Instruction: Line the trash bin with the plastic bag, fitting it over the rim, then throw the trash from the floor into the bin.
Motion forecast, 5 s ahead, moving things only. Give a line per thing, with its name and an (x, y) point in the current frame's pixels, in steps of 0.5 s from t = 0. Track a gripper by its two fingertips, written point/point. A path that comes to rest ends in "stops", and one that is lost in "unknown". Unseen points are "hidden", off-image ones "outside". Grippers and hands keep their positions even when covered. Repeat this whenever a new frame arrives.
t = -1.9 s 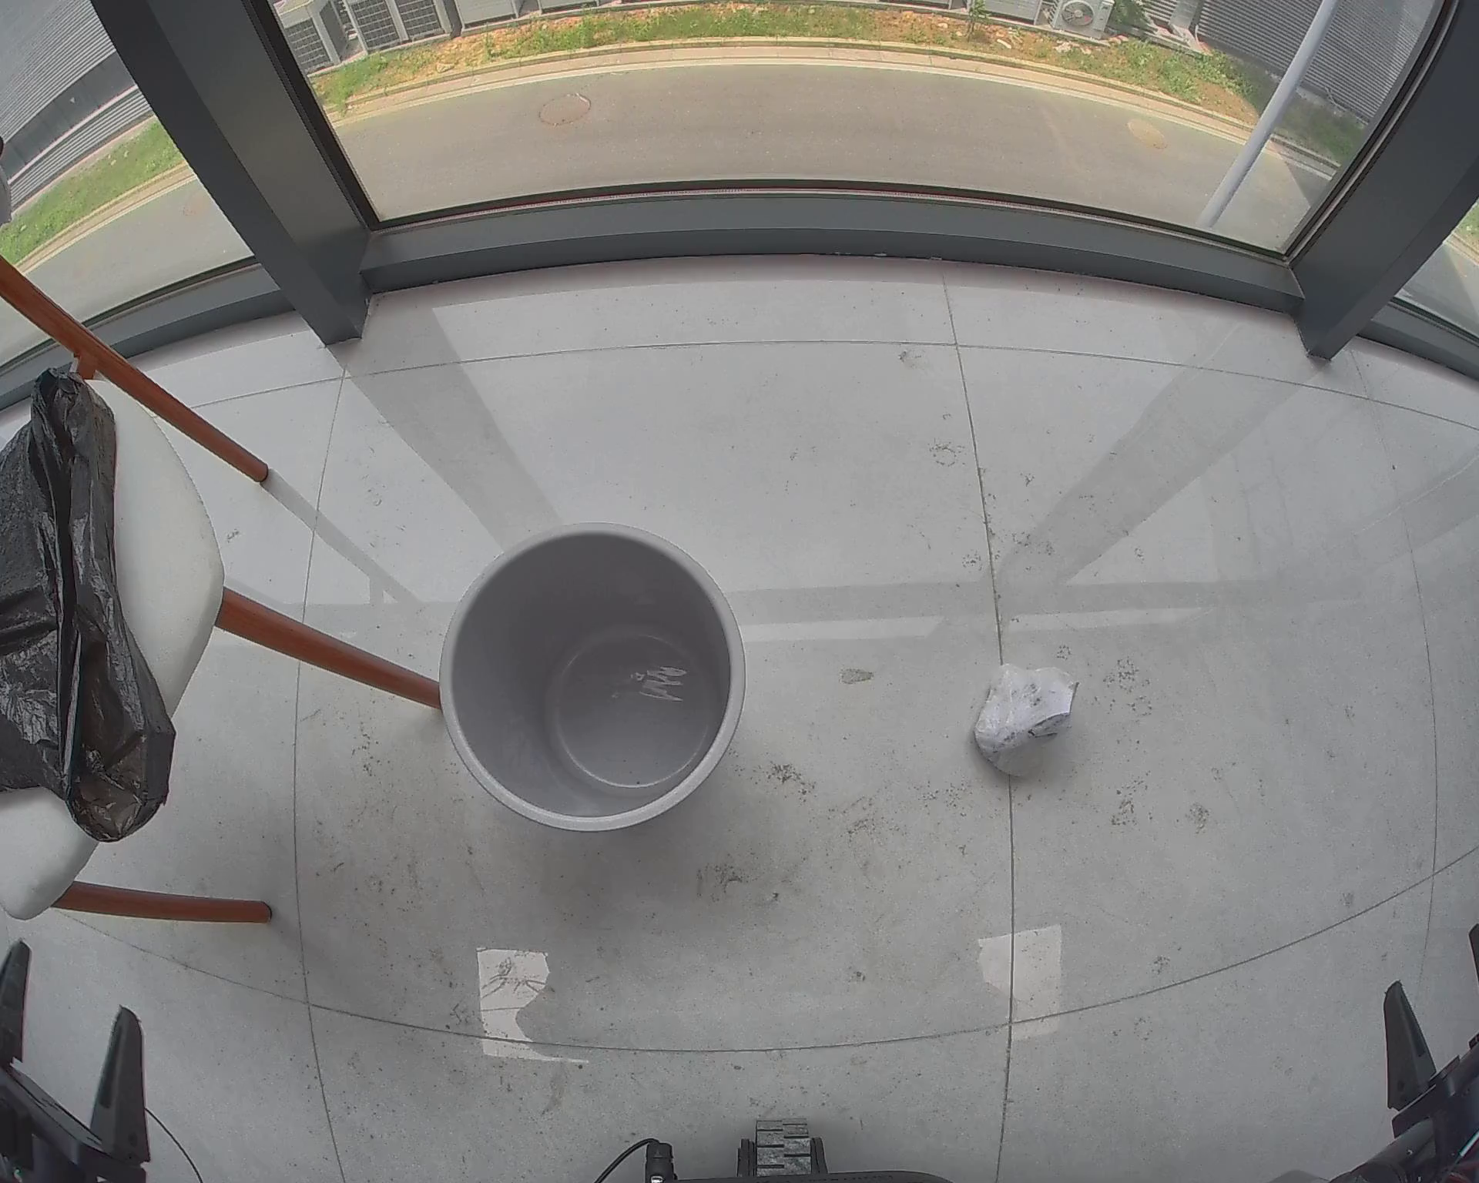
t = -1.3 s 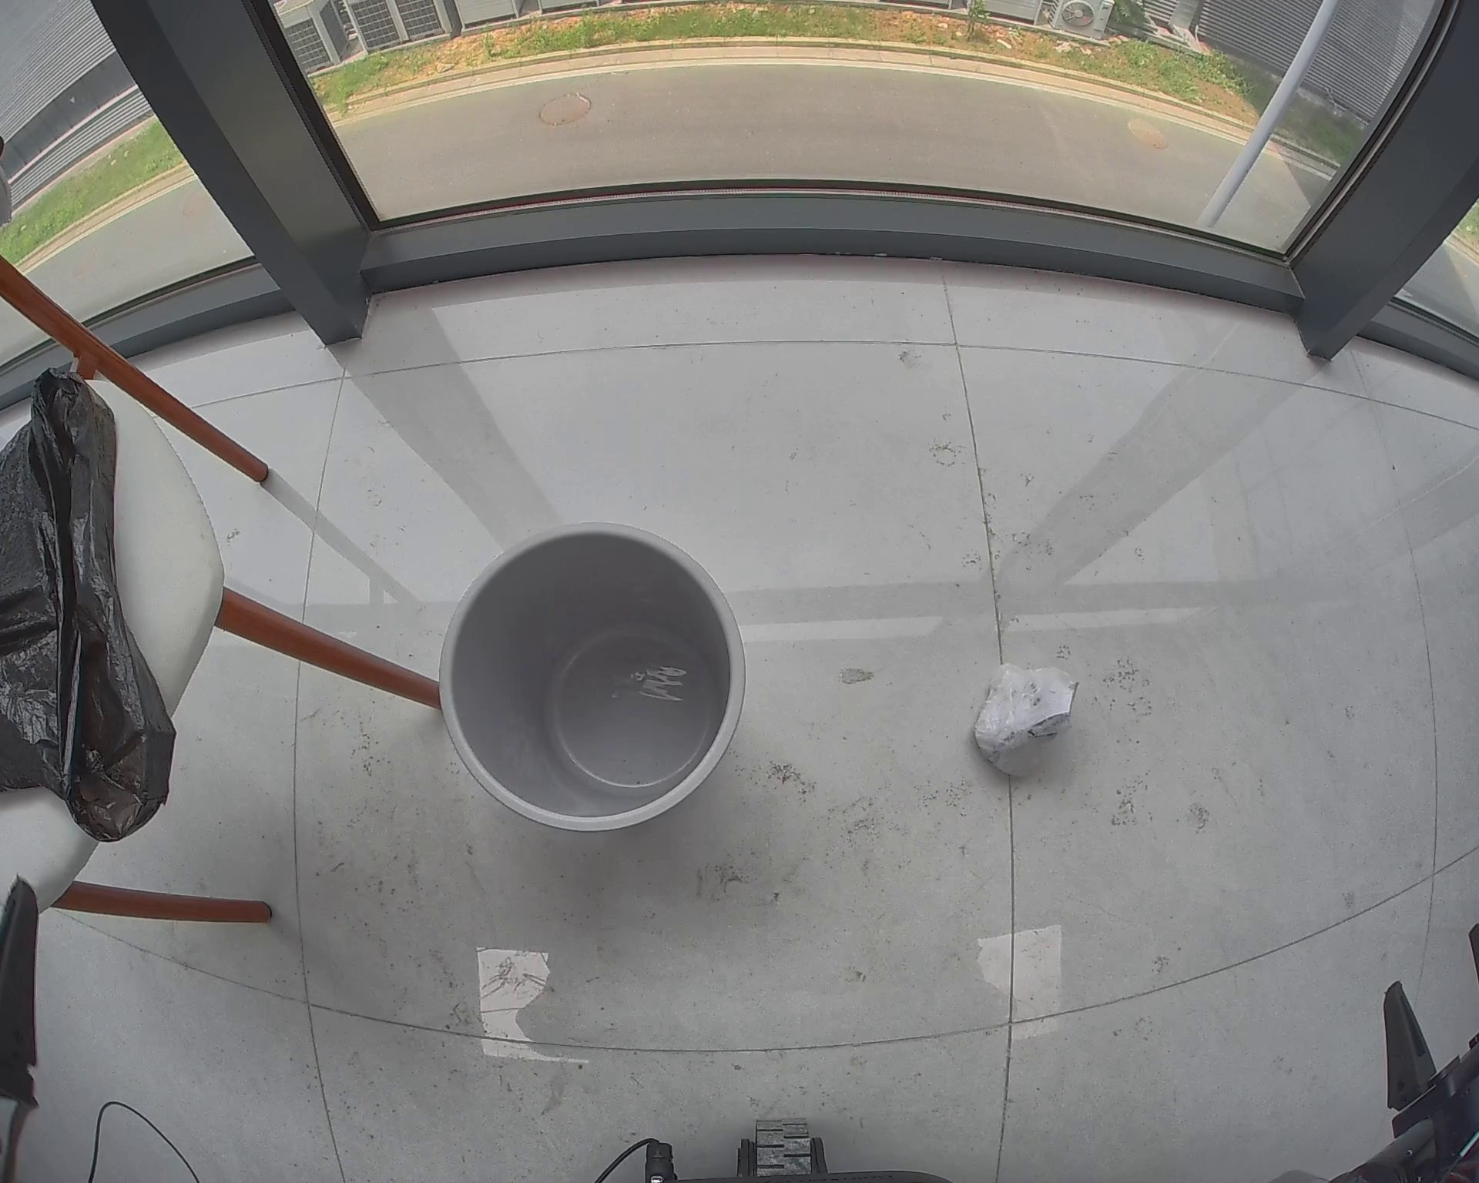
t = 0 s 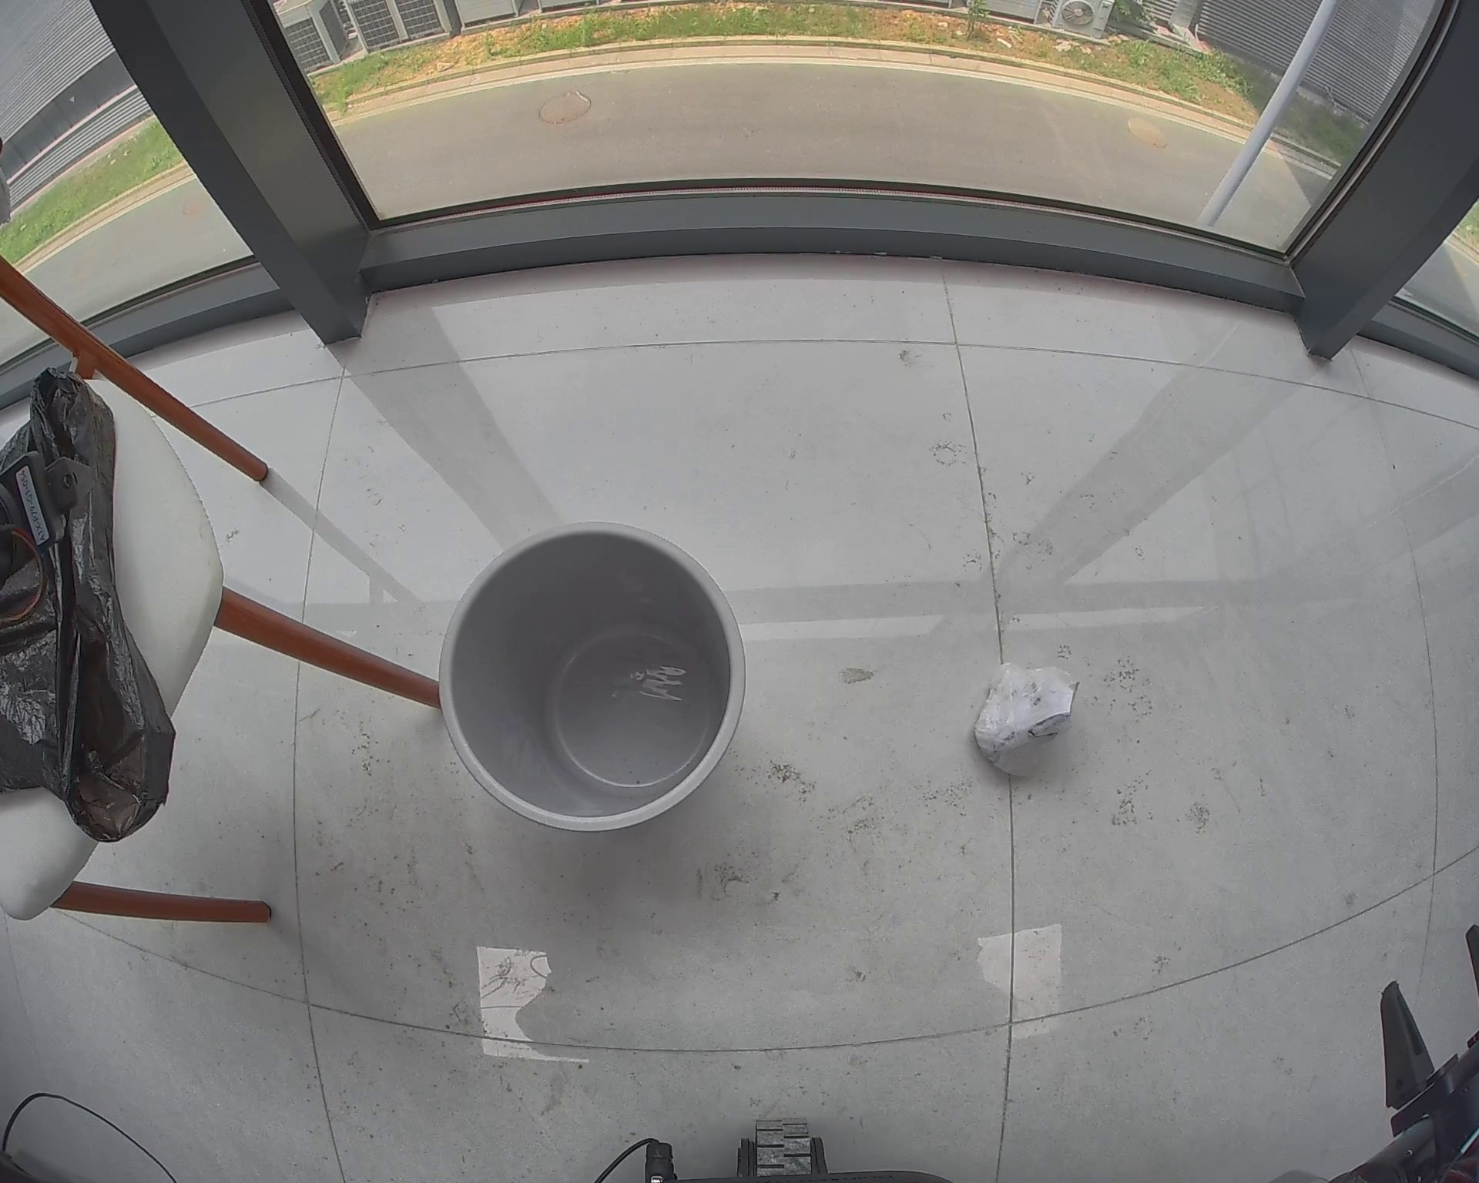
black plastic bag: (65, 619) (68, 617) (71, 614) (78, 613) (99, 614) (126, 618) (239, 601) (432, 618) (579, 670) (654, 719) (710, 728)
robot's left gripper: outside/(85, 485) (30, 553)/(120, 492) (64, 538)/(150, 482) (123, 521)/(131, 514) (145, 502)/(148, 493) (105, 447)/(102, 437) (207, 396)/(202, 383) (362, 411)/(352, 392) (570, 553)/(562, 535) (726, 648)/(722, 634) (790, 684)/(788, 673)

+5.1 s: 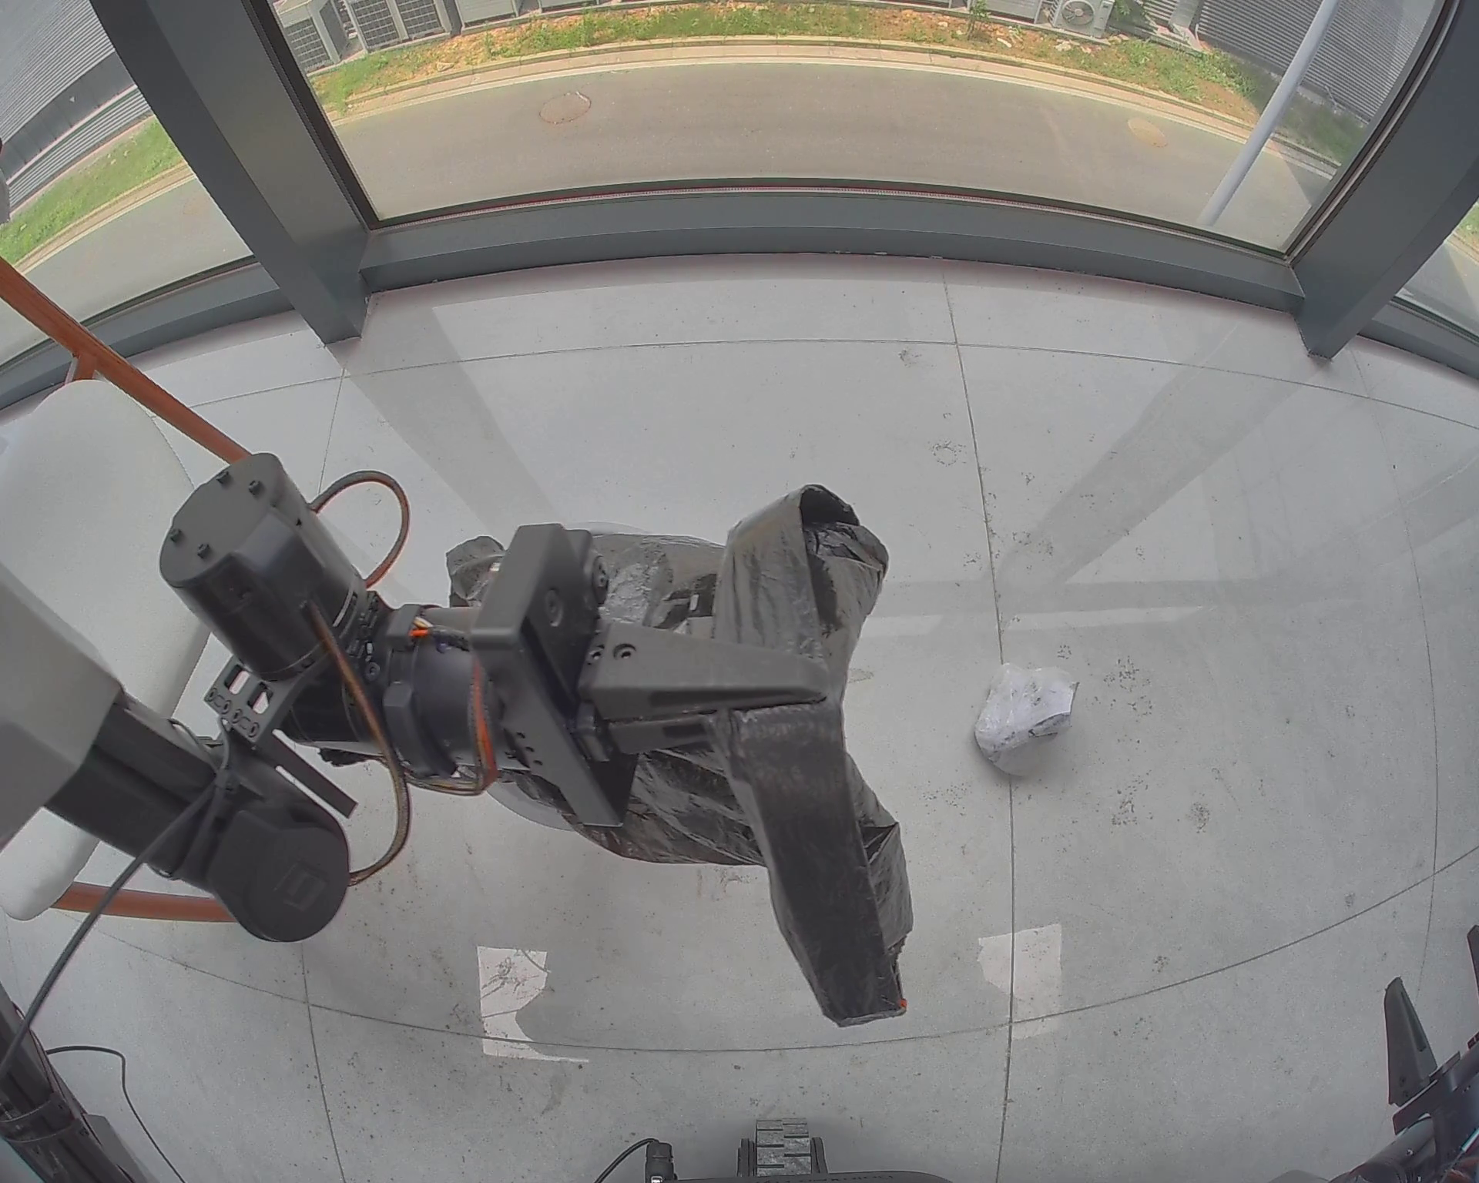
black plastic bag: (721, 728) (763, 732) (691, 686) (619, 639) (557, 643) (570, 682) (582, 721) (552, 690) (534, 666) (569, 668) (603, 670)
robot's left gripper: (819, 686)/(817, 675) (862, 675)/(861, 665) (718, 595)/(716, 586) (556, 489)/(553, 481) (452, 505)/(449, 497) (503, 574)/(504, 569) (564, 718)/(569, 717) (559, 649)/(565, 654) (556, 653)/(559, 661) (569, 702)/(568, 712) (605, 732)/(603, 742)
robot's right gripper: (1394, 982)/(1470, 936) (1394, 982)/(1470, 936) (1394, 982)/(1470, 936) (1394, 982)/(1470, 936) (1394, 983)/(1470, 936) (1395, 983)/(1471, 935) (1396, 983)/(1472, 935) (1426, 948)/outside (1410, 744)/(1449, 748) (1029, 578)/(1125, 629) (765, 586)/(894, 629)

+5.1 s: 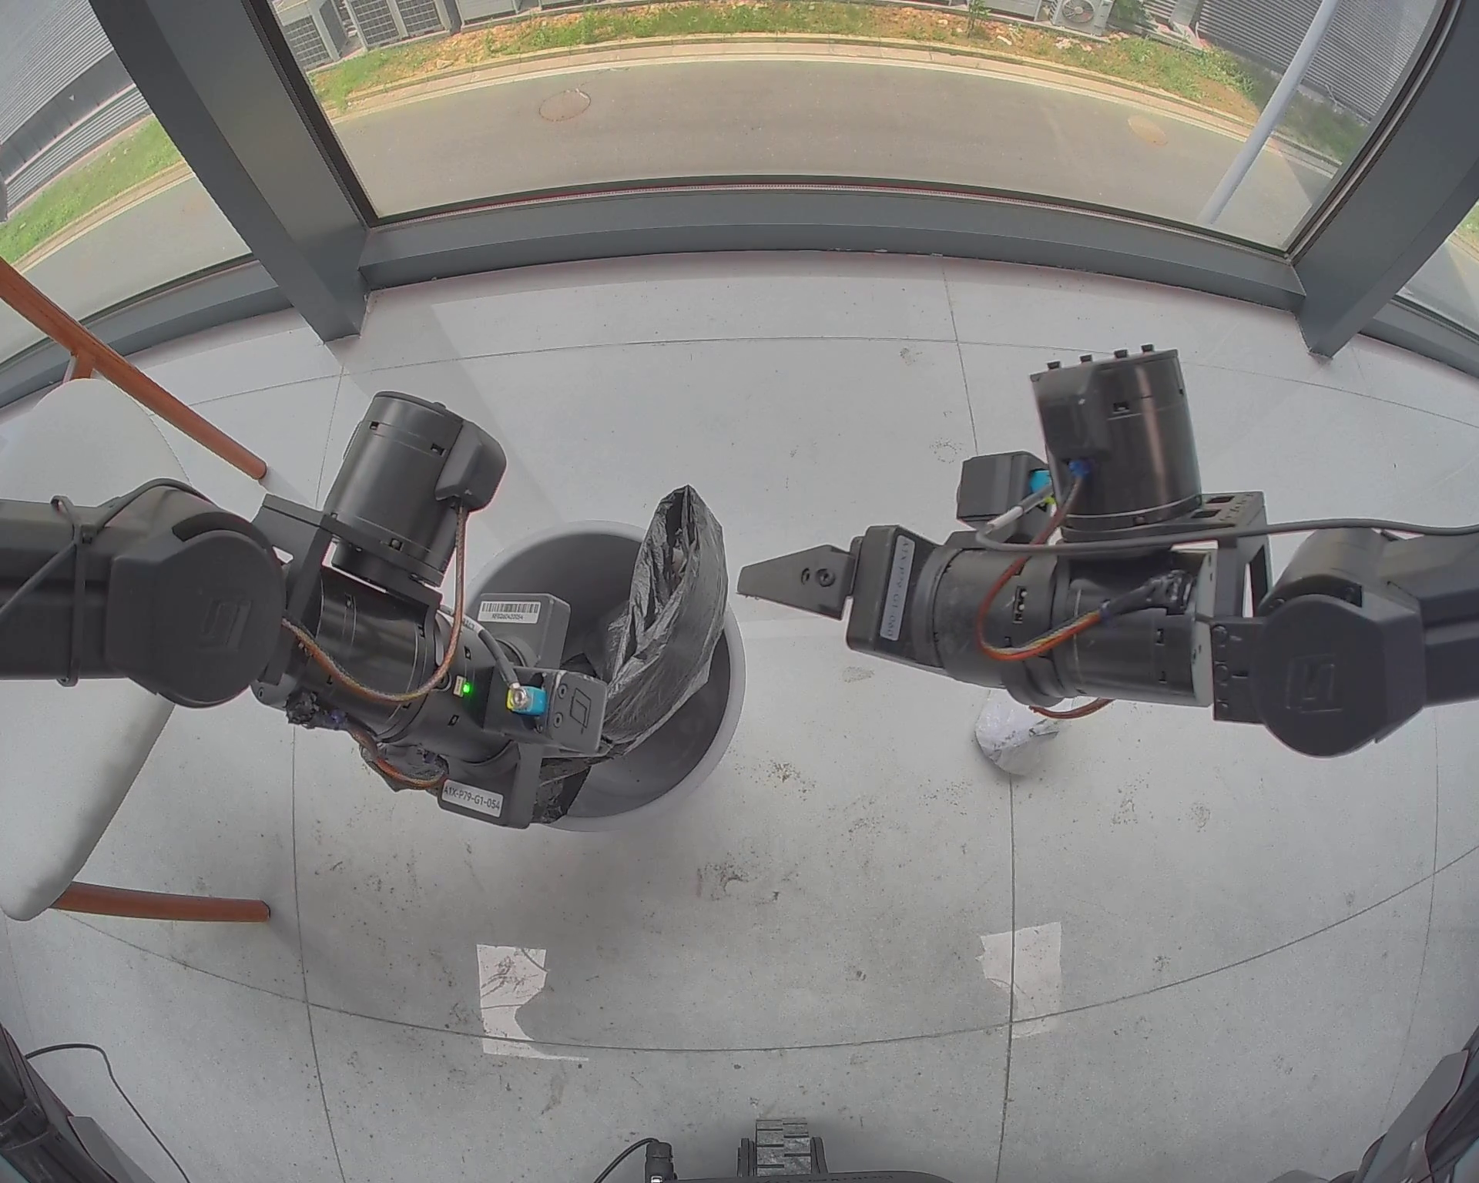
black plastic bag: (610, 670) (628, 663) (646, 656) (661, 659) (668, 676) (659, 682) (662, 700) (658, 708) (653, 711) (645, 708) (638, 705)
robot's left gripper: (606, 735)/(604, 745) (619, 737)/(617, 746) (626, 732)/(624, 741) (618, 712)/(618, 722) (609, 740)/(610, 749) (622, 775)/(624, 784) (610, 743)/(650, 847) (606, 614)/(689, 748) (613, 680)/(672, 818) (565, 657)/(618, 785) (589, 735)/(594, 746)
robot's right gripper: (742, 592)/(873, 633) (680, 582)/(815, 622) (667, 628)/(803, 660) (723, 636)/(854, 665) (778, 665)/(784, 666) (754, 644)/(760, 644) (774, 647)/(779, 648) (769, 657)/(775, 657) (769, 652)/(774, 653) (779, 647)/(784, 648) (778, 637)/(783, 638)

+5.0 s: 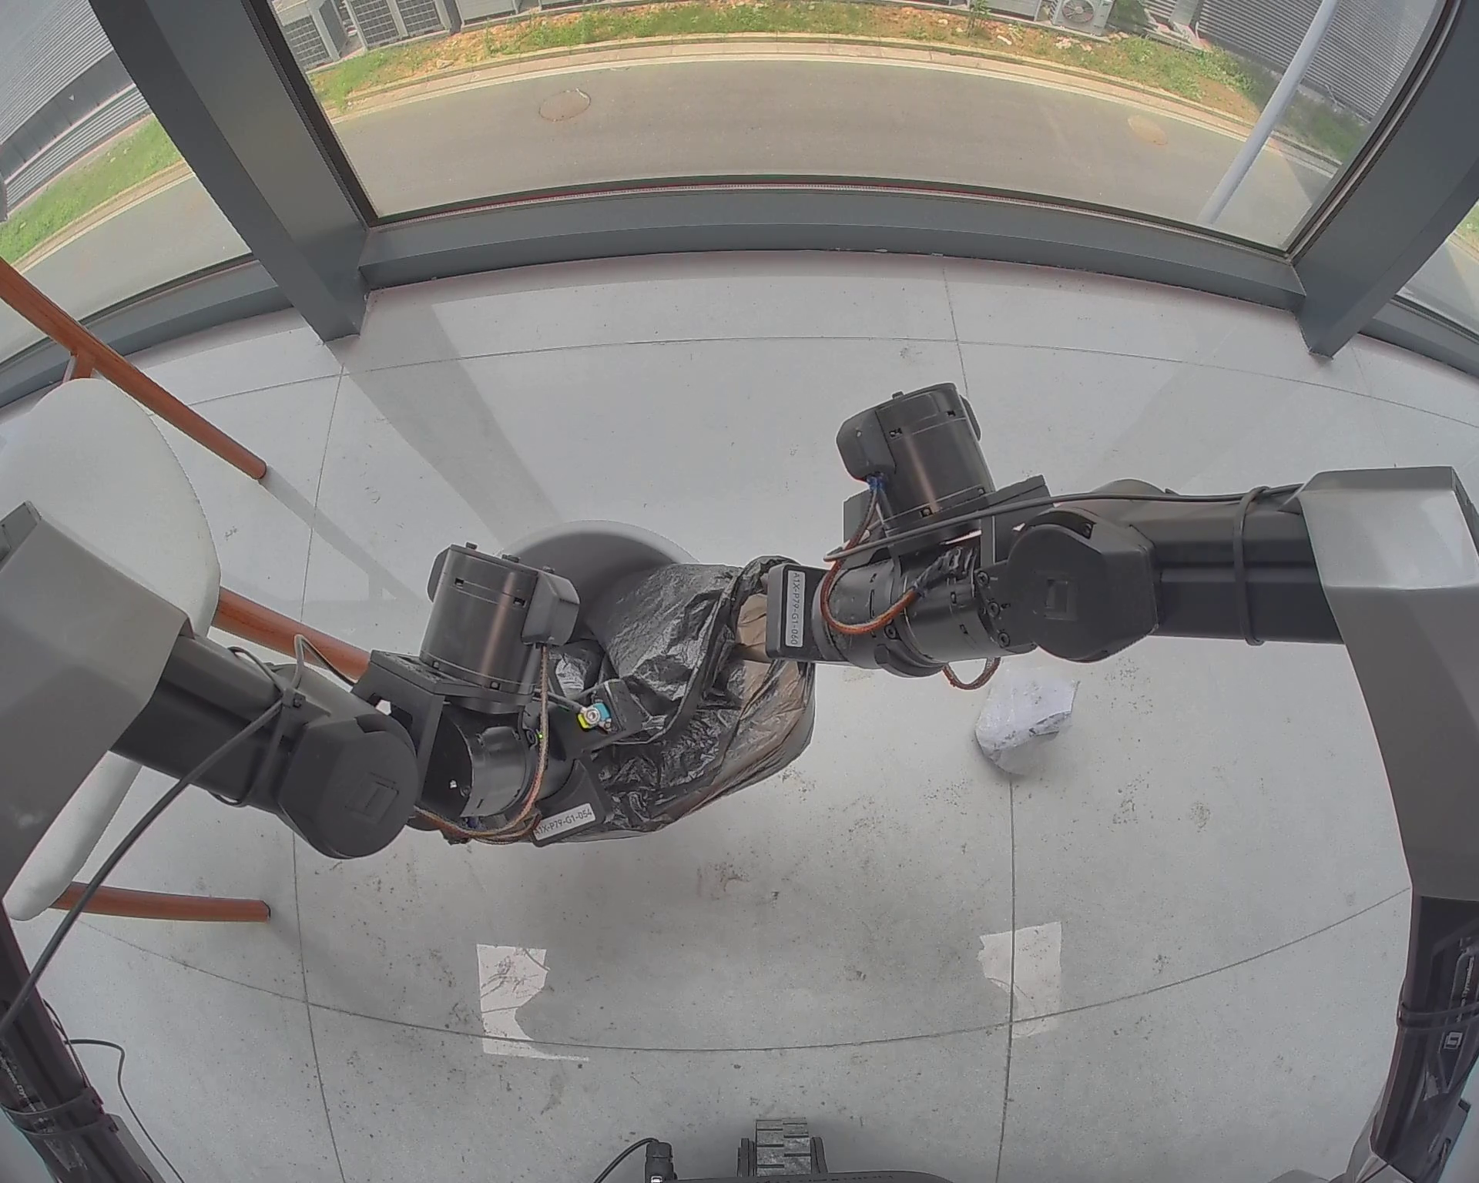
black plastic bag: (638, 705) (619, 677) (606, 641) (605, 637) (604, 645) (617, 652) (619, 664) stops
robot's left gripper: (589, 735)/(594, 746) (581, 629)/(584, 634) (501, 495)/(504, 499) (469, 495)/(473, 498) (476, 523)/(479, 527) (473, 418)/(554, 491) (452, 408)/(556, 476) (407, 399)/(551, 445) (305, 402)/(454, 427) (286, 395)/(435, 413) (283, 386)/(432, 400)
robot's right gripper: (778, 637)/(783, 638) (768, 630)/(774, 630) (746, 522)/(751, 523) (745, 516)/(815, 519) (748, 604)/(864, 602) (771, 565)/(888, 568) (895, 639)/(1003, 640) (1040, 641)/(1130, 657) (1010, 642)/(1091, 659) (1016, 688)/(1092, 704) (1015, 695)/(1060, 704)

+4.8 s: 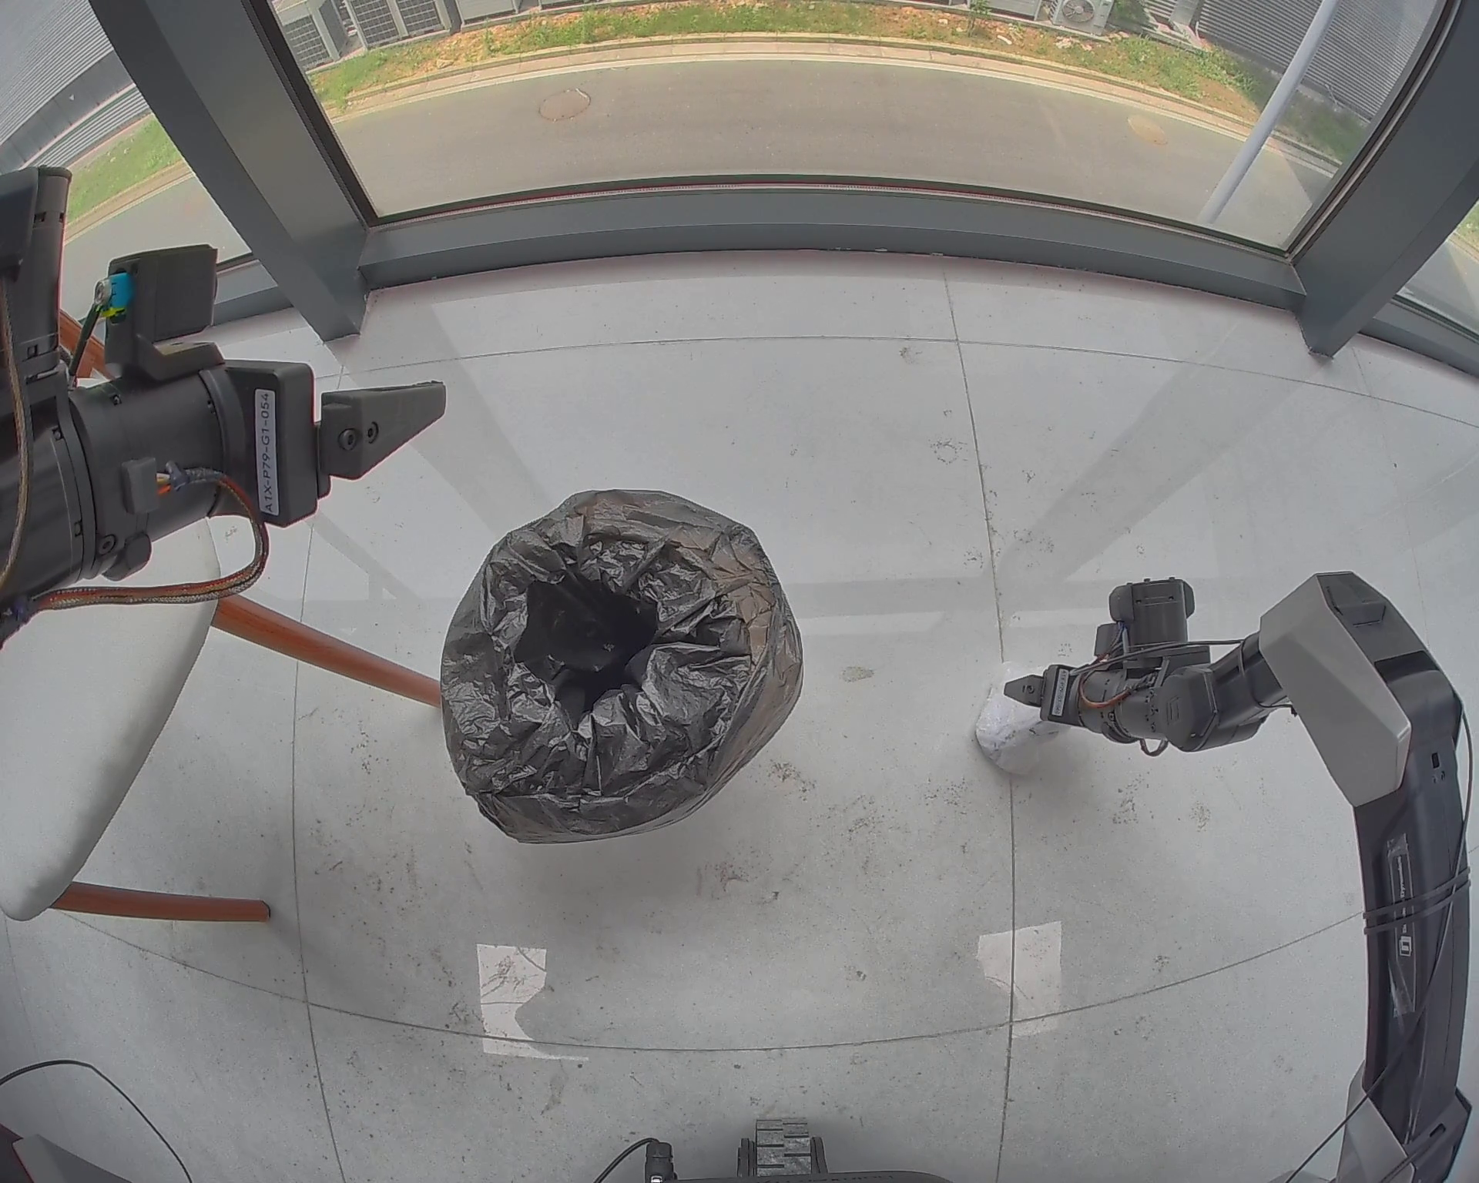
crumpled white paper: (1024, 719) (1021, 707) (966, 566) (749, 534) (592, 490) (615, 617) (624, 668) stops
robot's left gripper: (287, 385)/(437, 401) (281, 388)/(431, 403) (264, 399)/(413, 415) (248, 398)/(397, 411) (238, 406)/(386, 415) (229, 395)/(376, 400) (109, 428)/(240, 405) outside/(63, 664) outside/(80, 920) (115, 997)/(221, 1076) (75, 989)/(179, 1043)
robot's right gripper: (1009, 694)/(1083, 710) (1035, 688)/(1042, 689) (981, 536)/(989, 538) (764, 495)/(775, 496) (613, 452)/(625, 452) (550, 438)/(684, 463) (852, 435)/(971, 481) (1290, 580)/(1356, 615) (1414, 826)/(1467, 822) (1393, 981)/(1468, 930) (1395, 985)/(1471, 936)

